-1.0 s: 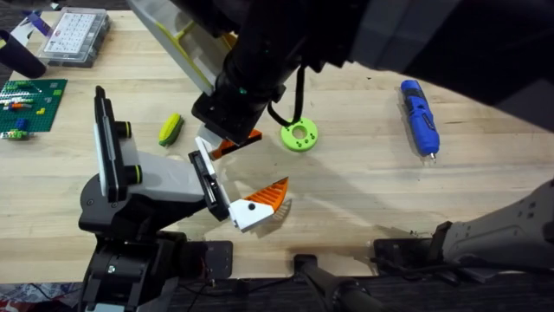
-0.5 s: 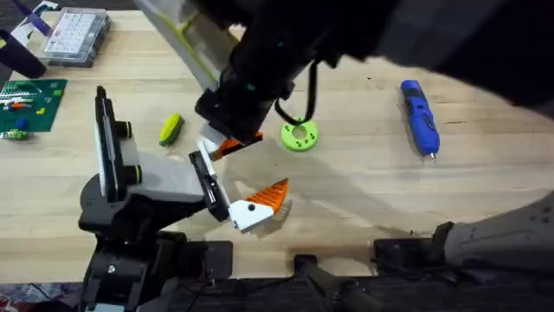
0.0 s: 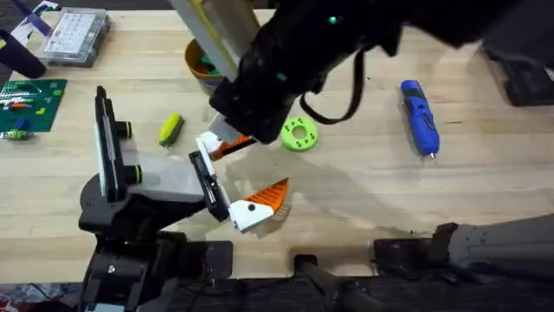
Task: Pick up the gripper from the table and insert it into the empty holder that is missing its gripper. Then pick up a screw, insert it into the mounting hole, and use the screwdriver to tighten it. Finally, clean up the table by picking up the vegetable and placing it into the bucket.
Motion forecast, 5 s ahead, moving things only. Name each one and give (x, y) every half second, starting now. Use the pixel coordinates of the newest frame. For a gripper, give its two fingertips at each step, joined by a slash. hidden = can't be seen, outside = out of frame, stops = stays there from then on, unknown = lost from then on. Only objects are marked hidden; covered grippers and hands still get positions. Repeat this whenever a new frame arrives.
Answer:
robot's right gripper: (224, 126)/(224, 126) (229, 120)/(229, 120) (227, 123)/(227, 123) (213, 123)/(213, 123) (210, 125)/(210, 125) (210, 126)/(210, 126) (211, 129)/(211, 129) (211, 129)/(211, 129) (216, 134)/(216, 134) (202, 149)/(235, 111) (202, 149)/(235, 110)

